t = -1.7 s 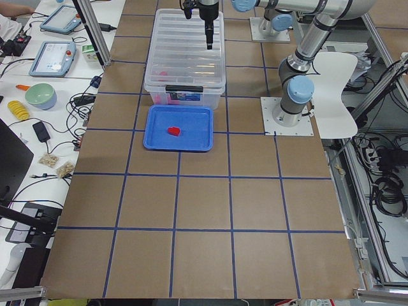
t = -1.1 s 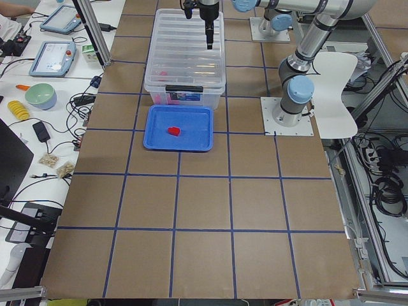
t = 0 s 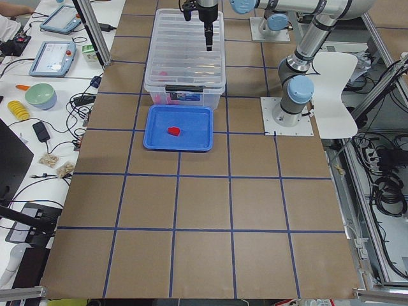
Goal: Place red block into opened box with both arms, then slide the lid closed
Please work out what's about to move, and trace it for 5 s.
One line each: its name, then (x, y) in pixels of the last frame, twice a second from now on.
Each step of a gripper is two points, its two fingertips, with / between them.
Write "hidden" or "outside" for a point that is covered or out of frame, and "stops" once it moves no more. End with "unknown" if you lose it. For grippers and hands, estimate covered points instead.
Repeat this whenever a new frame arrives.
red block: (173, 131) (173, 131) (173, 131) (173, 131) (173, 131) (173, 131) (173, 131) (171, 130) (166, 118) (168, 94) (173, 67)
clear plastic box lid: (187, 47) (187, 47) (187, 47) (187, 45) (187, 39) (188, 31) (189, 23) (189, 17) stops
left gripper: (209, 51)/(209, 48) (199, 67)/(198, 64) (187, 90)/(185, 87) (175, 114)/(172, 111) (167, 128)/(163, 124) (167, 135)/(164, 130) (168, 137)/(166, 132) (168, 135)/(167, 130) (163, 122)/(164, 117) (166, 98)/(166, 94) (173, 71)/(173, 66)

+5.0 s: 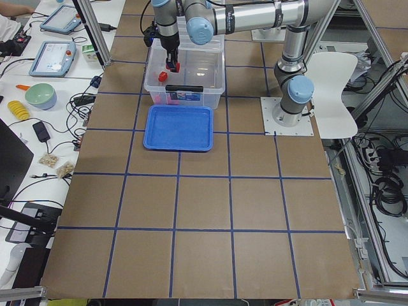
red block: (173, 66) (181, 69) (186, 72) (186, 78) (187, 84) hidden hidden hidden hidden hidden hidden
left gripper: (173, 71)/(173, 66) (180, 73)/(180, 68) (186, 76)/(186, 71) (186, 82)/(186, 77) (186, 88)/(186, 83) (186, 91)/(186, 87) (186, 95)/(186, 90) (185, 89)/(185, 84) (185, 76)/(185, 71) (185, 63)/(184, 59) (188, 54)/(187, 50)

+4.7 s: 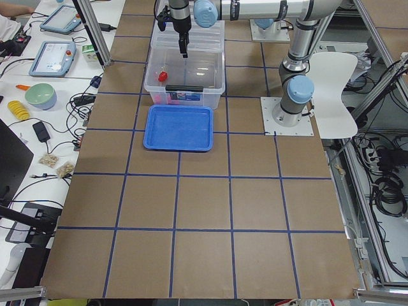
clear plastic box lid: (189, 15) (189, 15) (189, 15) (189, 18) (189, 24) (188, 32) (188, 38) (187, 44) stops
left gripper: (185, 57)/(184, 54) (191, 51)/(190, 48) (197, 52)/(196, 49) (200, 55)/(199, 50) stops

